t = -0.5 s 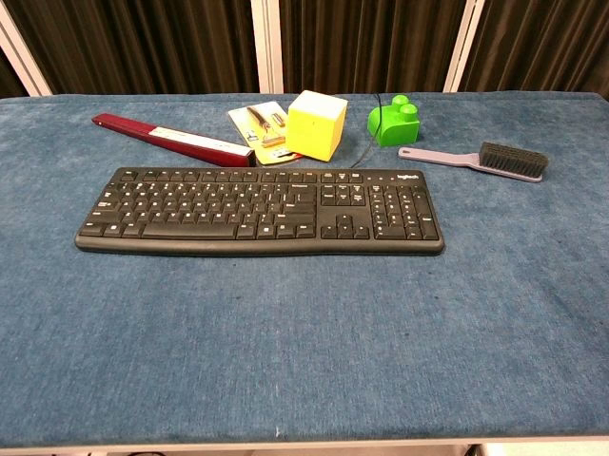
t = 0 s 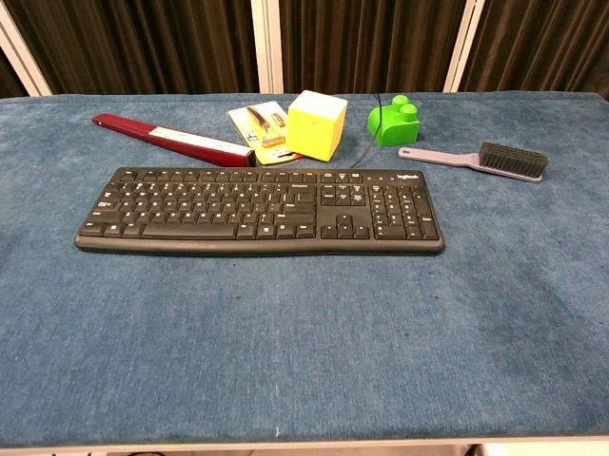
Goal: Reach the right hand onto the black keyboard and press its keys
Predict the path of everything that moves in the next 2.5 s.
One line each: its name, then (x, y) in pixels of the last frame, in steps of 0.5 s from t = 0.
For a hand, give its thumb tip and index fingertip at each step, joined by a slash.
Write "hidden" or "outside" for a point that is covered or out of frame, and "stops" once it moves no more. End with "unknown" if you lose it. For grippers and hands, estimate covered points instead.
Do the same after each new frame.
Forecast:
silver and black robot hand: outside (450, 202)/(402, 190) (365, 215)/(338, 209) (369, 222)/(343, 217) (411, 176)/(376, 153) (473, 105)/(423, 54)

